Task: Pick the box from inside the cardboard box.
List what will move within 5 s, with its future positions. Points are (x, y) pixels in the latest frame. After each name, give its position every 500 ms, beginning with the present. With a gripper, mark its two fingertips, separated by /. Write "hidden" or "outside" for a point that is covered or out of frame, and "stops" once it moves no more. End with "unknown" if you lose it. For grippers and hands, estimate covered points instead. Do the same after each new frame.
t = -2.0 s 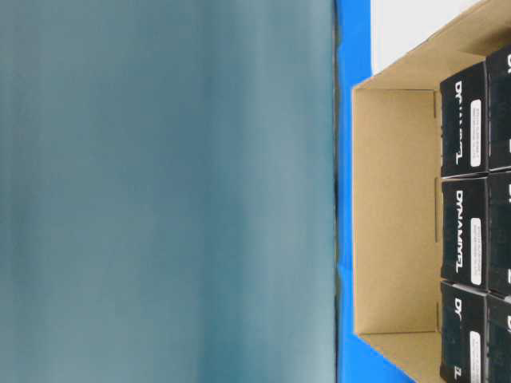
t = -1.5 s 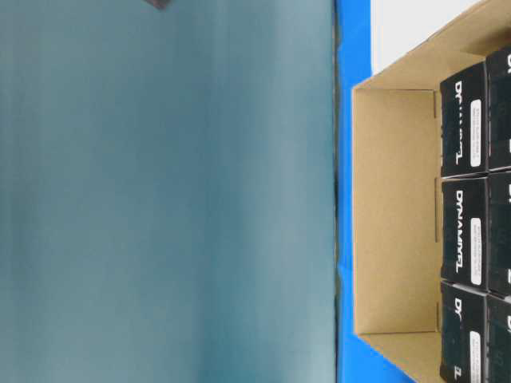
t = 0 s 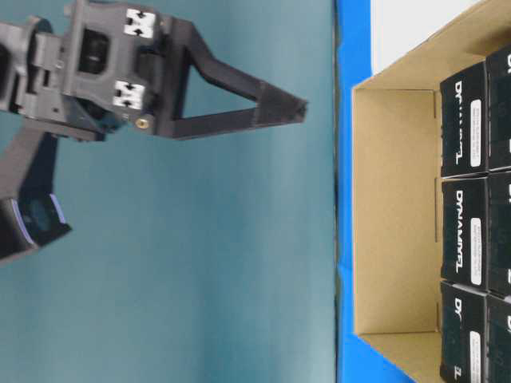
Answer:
small black Dynamixel box: (489, 123) (489, 123) (489, 123) (489, 123) (483, 125) (467, 132) (454, 135) (447, 134) (442, 134) stops
robot's right gripper: (292, 120)/(291, 121) (348, 120)/(319, 135) (443, 142)/(400, 153) (477, 137)/(427, 149) (465, 142)/(420, 148) (449, 145)/(411, 145) (425, 151)/(394, 145) (417, 153)/(389, 145) (387, 150)/(364, 143) (264, 159)/(266, 155) (92, 111)/(131, 126)

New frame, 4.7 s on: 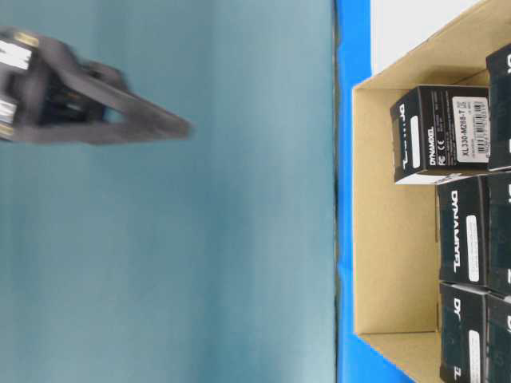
small black Dynamixel box: (442, 134) (442, 134) (442, 134) (442, 134) (442, 134) (442, 134) (442, 134) (442, 135) (371, 126) (248, 111) (127, 45)
robot's right gripper: (166, 139)/(188, 144) (68, 117)/(112, 132) outside/(54, 136) (140, 150)/(164, 159) (318, 158)/(297, 167) (385, 154)/(348, 171) (424, 145)/(379, 165) (469, 138)/(414, 159) (463, 144)/(427, 158) (290, 140)/(279, 145) (129, 48)/(138, 63)

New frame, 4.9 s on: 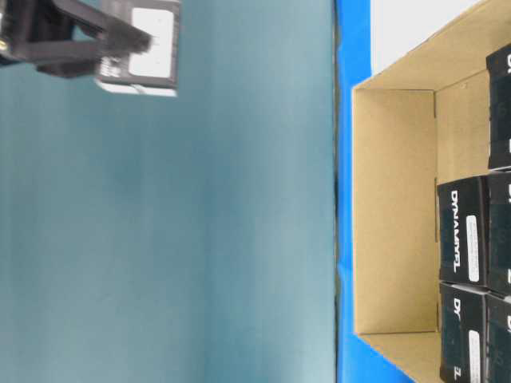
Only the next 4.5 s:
small black Dynamixel box: (137, 46) (74, 35) (116, 8) (234, 6) (351, 4) (407, 3) (416, 4) stops
robot's right gripper: (142, 54)/(150, 69) (69, 37)/(83, 53) (114, 13)/(122, 31) outside/(275, 13) outside/(351, 19) (432, 3)/(402, 23) (434, 8)/(404, 27) (438, 2)/(394, 31) (282, 11)/(263, 36) (266, 8)/(249, 33)

